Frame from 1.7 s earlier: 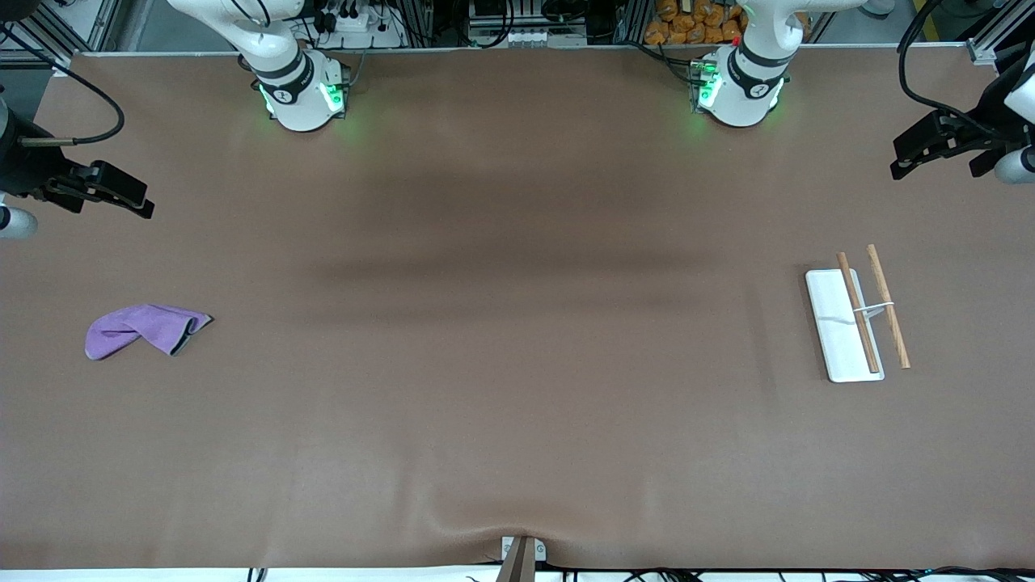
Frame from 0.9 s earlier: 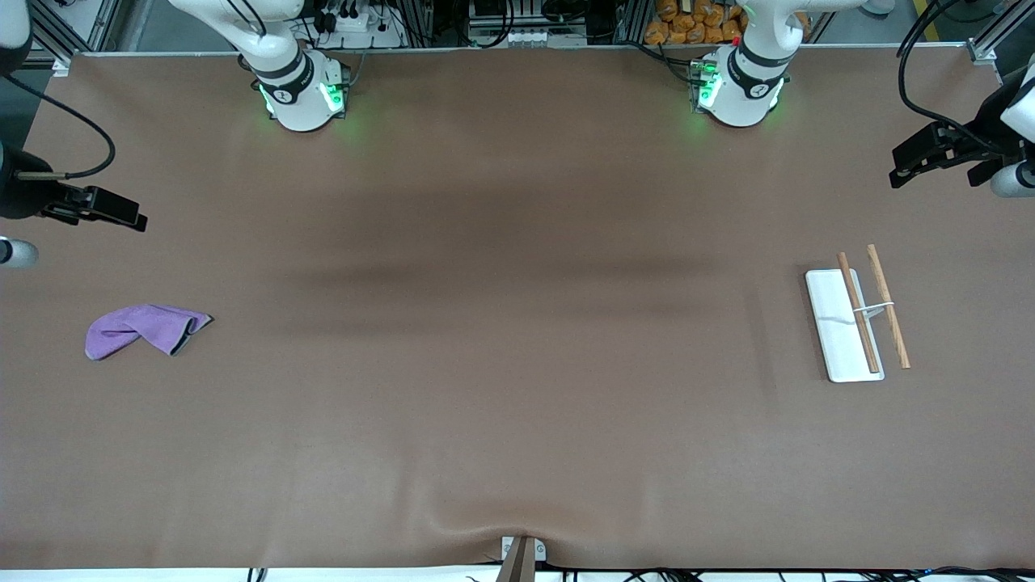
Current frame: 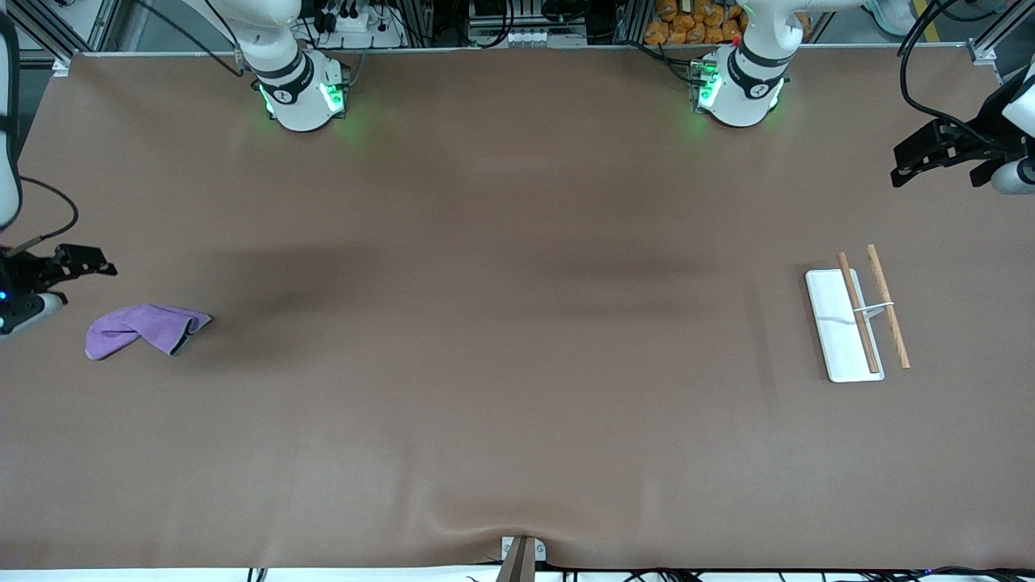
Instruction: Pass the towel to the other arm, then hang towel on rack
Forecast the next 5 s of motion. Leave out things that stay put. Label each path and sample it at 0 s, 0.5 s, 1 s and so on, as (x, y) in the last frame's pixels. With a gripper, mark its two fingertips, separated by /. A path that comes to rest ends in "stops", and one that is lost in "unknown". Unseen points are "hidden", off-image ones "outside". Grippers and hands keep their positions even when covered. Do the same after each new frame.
purple towel: (147, 328) (147, 328) (147, 328) (147, 328) (147, 328) (152, 329) (167, 333) (184, 325) (230, 309) (296, 290) (362, 272)
robot's left gripper: (898, 181)/(970, 180) (898, 181)/(971, 180) (895, 184)/(968, 183) (891, 188)/(962, 188) (892, 188)/(963, 188) (884, 188)/(956, 188) (859, 191)/(929, 195) (829, 212)/(894, 219) (787, 209)/(849, 219) (730, 214)/(787, 227) (730, 214)/(787, 227)
robot's right gripper: (65, 296)/(111, 270) (61, 343)/(92, 300) (67, 342)/(88, 300) (86, 340)/(102, 304) (110, 332)/(123, 303) (121, 321)/(122, 319) (132, 318)/(133, 316) (155, 301)/(155, 300) (192, 284)/(193, 282) (246, 266)/(247, 265) (333, 244)/(334, 244)

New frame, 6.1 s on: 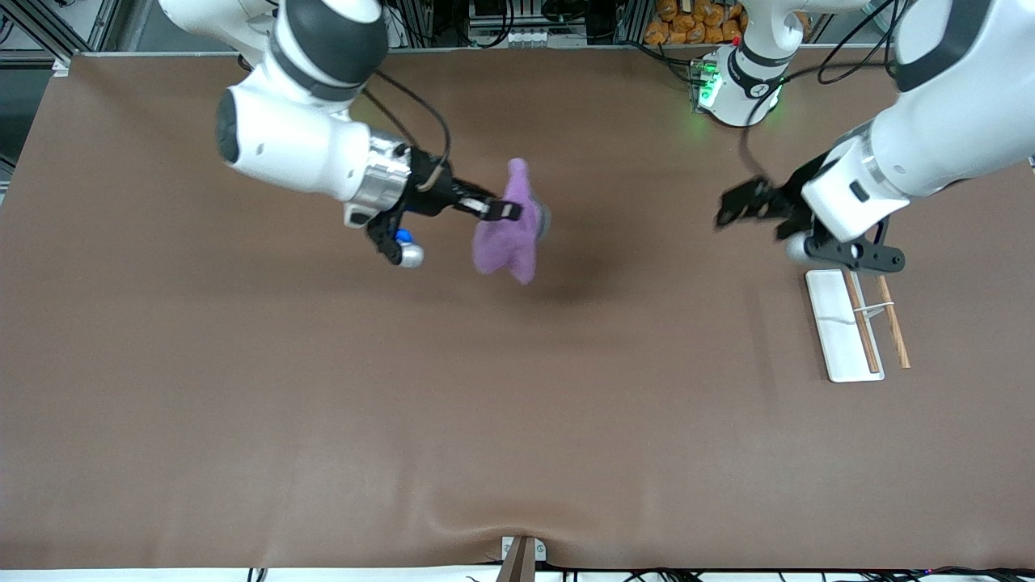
purple towel: (509, 231) (534, 227) (558, 222) (564, 220) (564, 220) (563, 218) (562, 216) (565, 219) (580, 227) (632, 257) (695, 274)
robot's left gripper: (717, 225)/(772, 236) (623, 271)/(678, 270) (595, 261)/(646, 256) (567, 289)/(609, 276) (559, 291)/(596, 269) (563, 272)/(591, 254) (563, 264)/(579, 253) (573, 262)/(573, 261) (609, 274)/(610, 274) (655, 265)/(656, 264) (746, 264)/(747, 264)
robot's right gripper: (518, 212)/(519, 212) (571, 200)/(572, 201) (573, 199)/(574, 201) (575, 198)/(576, 199) (575, 198)/(576, 199) (576, 198)/(576, 199) (576, 197)/(577, 199) (576, 197)/(577, 198) (574, 195)/(579, 202) (545, 190)/(566, 218) (456, 211)/(484, 242)

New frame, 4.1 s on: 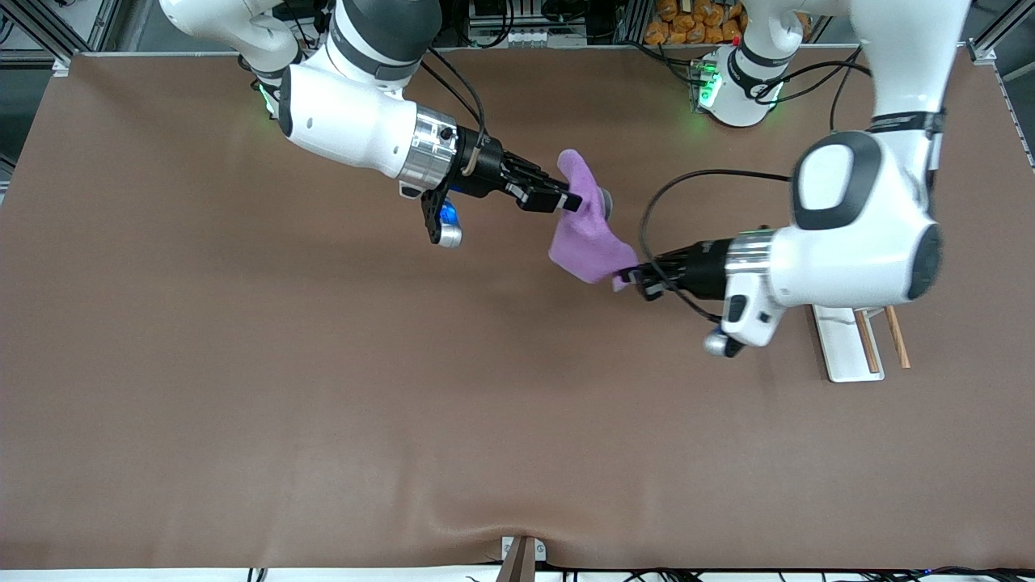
purple towel: (589, 230) (640, 262) (706, 276) (775, 283) (812, 299) (829, 296) (852, 296) (872, 301) stops
robot's left gripper: (620, 274)/(621, 273) (667, 261)/(668, 261) (755, 263)/(756, 263) (806, 268)/(807, 268) (832, 270)/(833, 271) (851, 275)/(852, 276) (884, 276)/(885, 277) (922, 283)/(922, 284) (942, 293)/(943, 294) (954, 294)/(955, 295) (946, 291)/(962, 311)
robot's right gripper: (572, 194)/(580, 203) (530, 194)/(552, 225) (440, 213)/(470, 242) (298, 236)/(341, 251) (170, 253)/(218, 258) (91, 211)/(153, 212) (69, 209)/(136, 211) (62, 213)/(132, 213) stops

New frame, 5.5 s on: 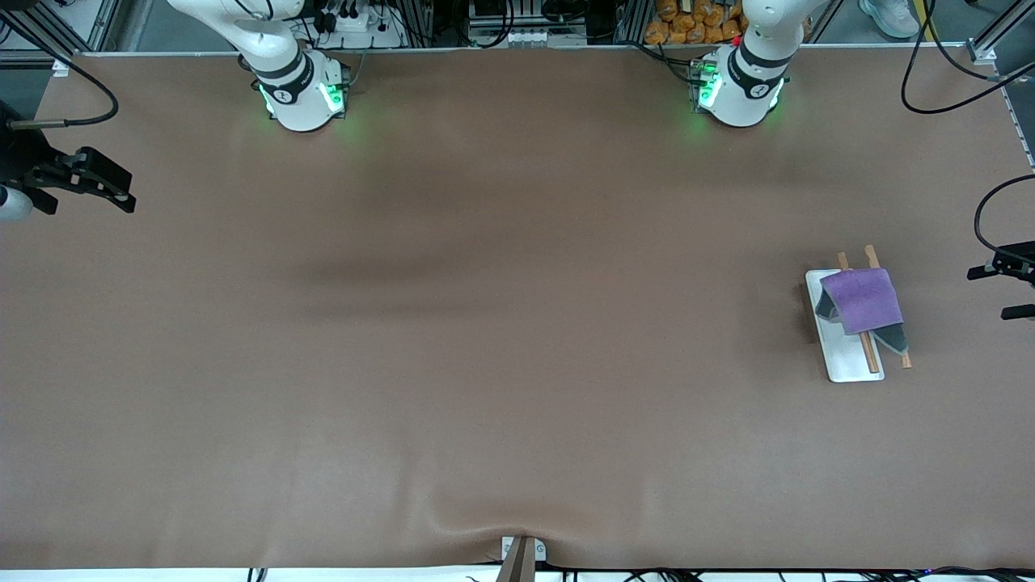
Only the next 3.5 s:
robot's left gripper: (972, 277)/(1004, 313) (949, 254)/(1001, 280) (914, 243)/(976, 256) (852, 230)/(921, 235) (842, 205)/(914, 210) (864, 185)/(935, 185) (886, 179)/(957, 176) (884, 177)/(953, 175)

